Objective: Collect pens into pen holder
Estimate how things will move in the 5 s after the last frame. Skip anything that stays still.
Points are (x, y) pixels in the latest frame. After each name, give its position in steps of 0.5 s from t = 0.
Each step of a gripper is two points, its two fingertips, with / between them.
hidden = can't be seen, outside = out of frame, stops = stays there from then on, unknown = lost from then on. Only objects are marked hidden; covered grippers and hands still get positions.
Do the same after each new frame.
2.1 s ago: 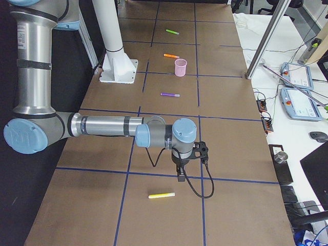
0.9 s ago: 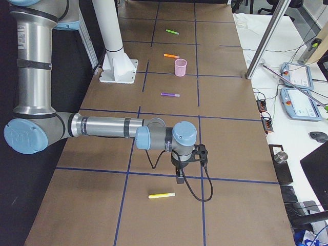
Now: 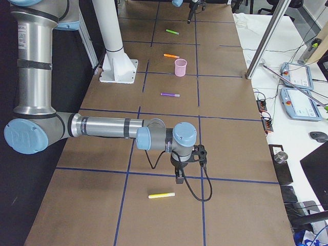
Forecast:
robot's left gripper: (190, 19)/(189, 23) (190, 23)/(187, 28) (189, 23)/(187, 28) (190, 25)/(187, 30) (190, 28)/(187, 32) (188, 26)/(185, 30) (182, 25)/(179, 28) (179, 27)/(175, 31) (176, 30)/(173, 34) stops
robot's right gripper: (176, 163)/(178, 181) (168, 184)/(170, 203) (168, 186)/(169, 204) (168, 182)/(169, 200) stops

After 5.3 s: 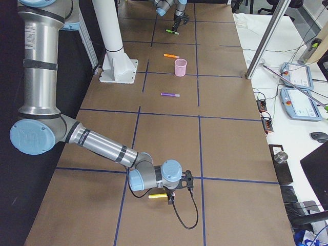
green pen: (173, 32) (173, 32) (173, 31) (173, 31) (173, 30) (180, 31) (187, 31) (190, 36) (187, 45) (185, 54) (186, 58)
robot's left gripper: (175, 32)/(173, 34) (175, 33)/(173, 34) (174, 33)/(174, 34) (174, 33)/(174, 34) (175, 32)/(174, 32) (184, 30)/(183, 31) (192, 31)/(191, 31) (196, 34)/(195, 34) (197, 46)/(196, 46) (189, 55)/(188, 54) (189, 57)/(188, 57)

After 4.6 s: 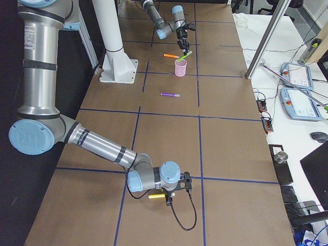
green pen: (184, 56) (187, 58) (185, 62) (183, 65) (181, 68) (181, 68) (181, 68) (181, 68) (181, 68) (181, 68) hidden
yellow pen: (161, 195) (161, 195) (161, 195) (161, 195) (161, 195) (161, 195) (161, 194) (161, 193) (165, 188) (171, 171) (183, 135)
robot's left gripper: (188, 56)/(187, 55) (190, 58)/(189, 58) (191, 58)/(190, 58) (193, 56)/(187, 55) (199, 52)/(195, 51) (208, 36)/(207, 36) (208, 28)/(209, 29) (207, 31)/(208, 32) (206, 31)/(207, 32) (201, 37)/(202, 39) (192, 45)/(191, 49)
robot's right gripper: (166, 183)/(168, 200) (166, 183)/(167, 200) (165, 183)/(166, 200) (165, 183)/(166, 200) (164, 183)/(166, 201) (164, 187)/(165, 198) (165, 189)/(165, 196) (164, 191)/(164, 195) (165, 190)/(165, 193) (175, 175)/(176, 179) (192, 137)/(193, 140)

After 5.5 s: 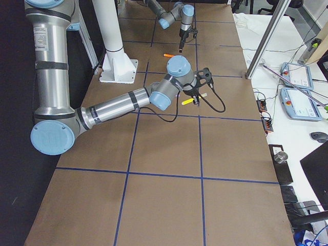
yellow pen: (194, 99) (192, 81) (189, 63) (186, 45) (186, 45) (186, 48) (186, 51) (187, 54) hidden hidden hidden
robot's left gripper: (183, 48)/(181, 53) (180, 48)/(178, 53) (179, 49)/(176, 54) (177, 50)/(174, 55) stops
robot's right gripper: (197, 98)/(198, 101) (200, 69)/(200, 72) (194, 49)/(194, 52) (188, 42)/(189, 44) (187, 42)/(188, 44) (191, 45)/(192, 47) (194, 50)/(195, 52) (188, 52)/(189, 54) (186, 54)/(187, 56) (186, 53)/(188, 57) (187, 50)/(191, 59)

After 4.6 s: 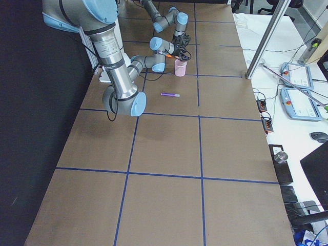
orange pen: (172, 56) (172, 56) (172, 56) hidden hidden hidden (176, 50) (182, 44) (188, 39) (191, 39) (192, 41)
robot's left gripper: (176, 51)/(173, 57) (175, 52)/(172, 57) (175, 53)/(172, 58) (174, 54)/(172, 57) (174, 55)/(173, 57) (174, 56)/(173, 57) (177, 53)/(176, 54) (183, 45)/(183, 45) (190, 39)/(189, 40) (193, 39)/(193, 39) (194, 41)/(194, 41)
robot's right gripper: (186, 53)/(189, 57) (189, 49)/(194, 59) (196, 48)/(201, 58) (197, 48)/(202, 58) (197, 48)/(202, 58) (198, 48)/(202, 58) (200, 55)/(204, 65) (194, 65)/(197, 75) (184, 74)/(186, 83) (176, 81)/(177, 90) (172, 89)/(174, 97)

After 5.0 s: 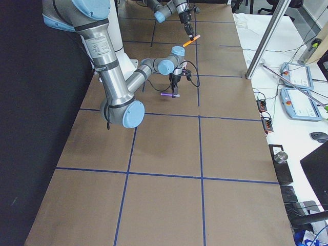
orange pen: (192, 41) (191, 43) (191, 45) (192, 48) (192, 51) (191, 53) (189, 55) (187, 56) hidden hidden hidden
robot's left gripper: (194, 41)/(194, 41) (193, 42)/(193, 42) (192, 46)/(192, 46) (196, 45)/(195, 45) (195, 51)/(195, 50) (193, 53)/(192, 52) (191, 54)/(191, 54) (189, 56)/(188, 55) (189, 56)/(187, 55) (189, 54)/(185, 53) (192, 48)/(188, 47)

